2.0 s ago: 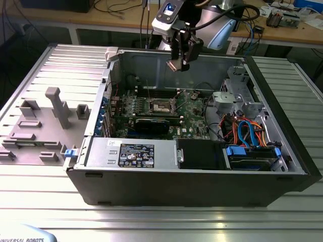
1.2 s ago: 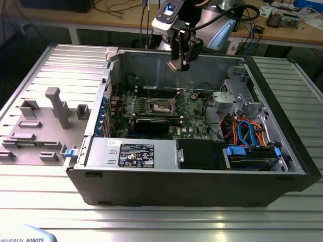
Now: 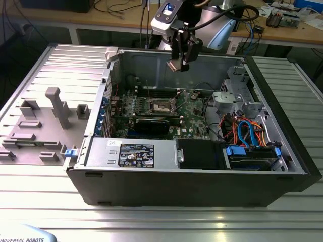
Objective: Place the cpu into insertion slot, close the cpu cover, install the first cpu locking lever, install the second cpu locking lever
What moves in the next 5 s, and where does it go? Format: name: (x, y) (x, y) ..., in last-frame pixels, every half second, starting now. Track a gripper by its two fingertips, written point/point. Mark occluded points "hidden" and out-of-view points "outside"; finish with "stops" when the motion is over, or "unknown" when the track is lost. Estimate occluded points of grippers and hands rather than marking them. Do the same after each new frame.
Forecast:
gripper: (183, 70)/(175, 61) (183, 70)/(175, 61) (183, 70)/(175, 61) (182, 70)/(175, 61) (182, 71)/(175, 62) (179, 72)/(173, 63) (177, 74)/(172, 65) stops

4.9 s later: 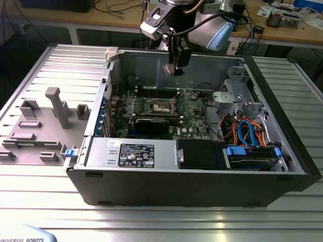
silver CPU chip: (172, 69) (172, 69) (172, 69) (172, 69) (172, 70) (172, 71) (172, 71) (170, 71) (168, 72) stops
gripper: (177, 74)/(172, 65) (177, 74)/(173, 65) (177, 75)/(173, 65) (177, 75)/(173, 66) (177, 75)/(173, 66) (177, 76)/(172, 67) (177, 76)/(172, 67) (174, 76)/(170, 67) (173, 79)/(169, 69) stops

